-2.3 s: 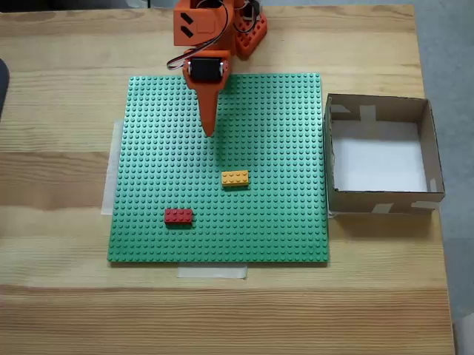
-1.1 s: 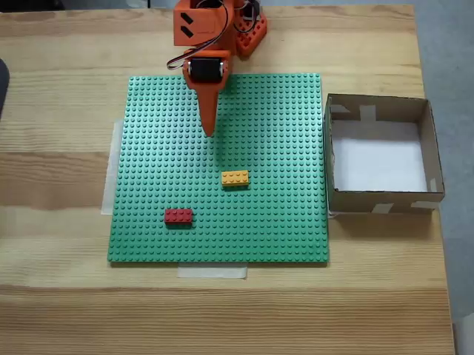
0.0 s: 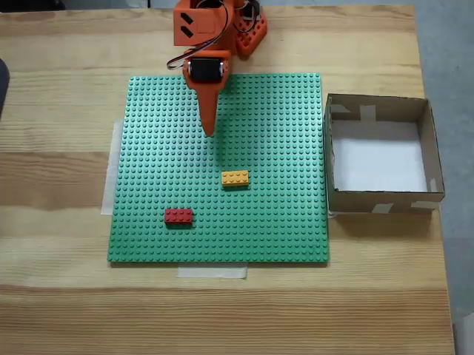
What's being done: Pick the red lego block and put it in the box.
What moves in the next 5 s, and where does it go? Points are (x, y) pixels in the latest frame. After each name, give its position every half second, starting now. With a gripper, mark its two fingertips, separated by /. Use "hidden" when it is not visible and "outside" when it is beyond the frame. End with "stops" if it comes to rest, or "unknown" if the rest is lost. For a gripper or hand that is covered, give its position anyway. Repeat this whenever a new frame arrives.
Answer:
gripper: (209, 139)/(209, 139) (209, 139)/(209, 139) (209, 139)/(209, 139) (209, 139)/(209, 139) (208, 121)/(208, 121) (194, 117)/(193, 118) (182, 122)/(171, 146) (171, 140)/(162, 166) (162, 172)/(155, 196) (156, 193)/(150, 217) (168, 203)/(162, 226)

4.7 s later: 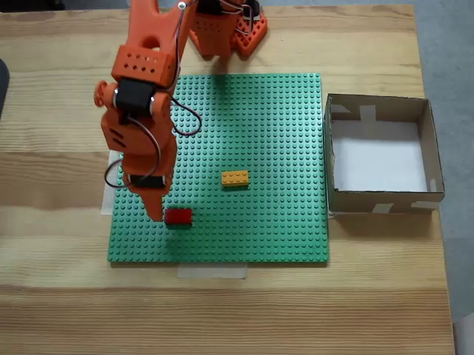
red lego block: (179, 217) (179, 217) (179, 217) (178, 216) (175, 214) (168, 201) (176, 169) (272, 104) (313, 61) (345, 61) (368, 95)
gripper: (163, 197)/(157, 220) (167, 206)/(161, 229) (177, 212)/(174, 233) (184, 214)/(182, 232) (184, 216)/(182, 224) (172, 210)/(170, 218) (185, 172)/(183, 178) (282, 105)/(286, 107) (322, 62)/(328, 63) (352, 64)/(359, 65) (374, 95)/(382, 98)

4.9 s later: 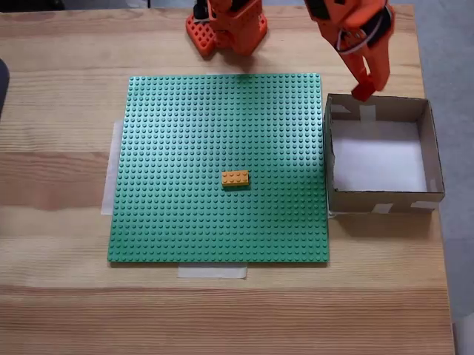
red lego block: (366, 88) (376, 124) (371, 138) (364, 157) (362, 166) (360, 175) (365, 181) (370, 177) (380, 159) (388, 142) (381, 140)
gripper: (371, 89)/(379, 92) (382, 122)/(389, 127) (376, 136)/(383, 142) (369, 156)/(376, 162) (367, 173)/(374, 178) (367, 175)/(373, 180) (372, 180)/(378, 186) (372, 180)/(379, 185) (395, 144)/(403, 149) (393, 141)/(401, 146) (386, 139)/(393, 143)

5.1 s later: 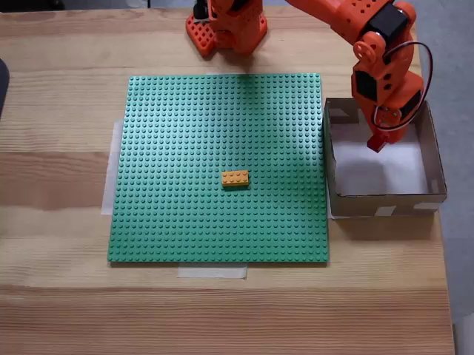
red lego block: (380, 140) (376, 151) (380, 160) stops
gripper: (383, 139)/(391, 144) (380, 150)/(387, 154) (376, 150)/(406, 166) (354, 123)/(358, 122) (224, 113)/(224, 113) (209, 114)/(209, 114) (207, 122)/(207, 122) (210, 136)/(210, 136) (208, 142)/(208, 142) (211, 138)/(211, 138) (211, 138)/(211, 138)

